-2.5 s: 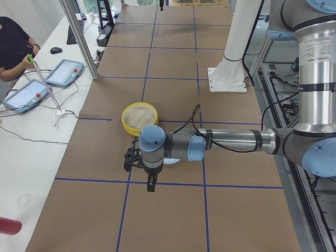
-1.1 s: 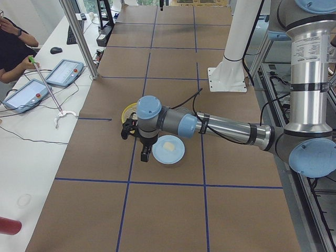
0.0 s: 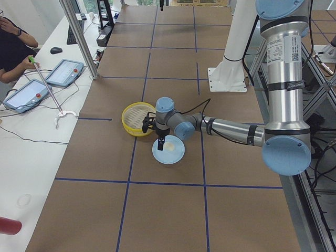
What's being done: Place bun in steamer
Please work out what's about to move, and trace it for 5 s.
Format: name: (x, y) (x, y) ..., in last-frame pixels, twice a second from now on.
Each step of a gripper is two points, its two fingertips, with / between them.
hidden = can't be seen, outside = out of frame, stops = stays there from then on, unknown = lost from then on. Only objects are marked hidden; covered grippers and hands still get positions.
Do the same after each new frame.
pale cream bun: (169, 146) (169, 146) (169, 146) (169, 146) (169, 146) (169, 146) (169, 146) (169, 146) (169, 145) (172, 141) (171, 135)
robot's left gripper: (159, 149)/(162, 136) (165, 155)/(167, 142) (168, 154)/(170, 141) (166, 155)/(168, 142) (166, 154)/(169, 142) (168, 154)/(170, 143) (168, 152)/(170, 145) (169, 150)/(169, 147) (169, 148)/(170, 145) (171, 144)/(172, 141) (170, 137)/(171, 134)

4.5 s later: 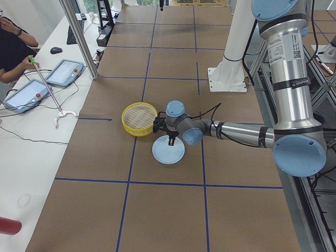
pale cream bun: (172, 141) (171, 135) (163, 126) (152, 113) (142, 104) (141, 108) (140, 111) (140, 114) stops
robot's left gripper: (171, 144)/(172, 141) (170, 137)/(171, 134) (167, 129)/(167, 126) (152, 117)/(153, 115) (139, 106)/(140, 103) (135, 109)/(136, 106) (138, 114)/(139, 112) (140, 118)/(140, 115) (140, 119)/(141, 116) (139, 121)/(142, 112) (138, 117)/(142, 107)

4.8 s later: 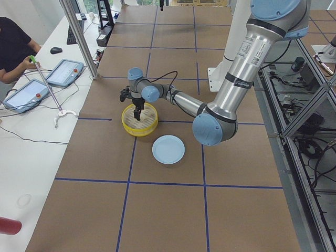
robot's left gripper: (139, 121)/(143, 111) (138, 111)/(143, 101) (129, 106)/(133, 95) (122, 140)/(129, 127) (137, 172)/(143, 155) (146, 181)/(150, 163) (148, 188)/(152, 168) stops

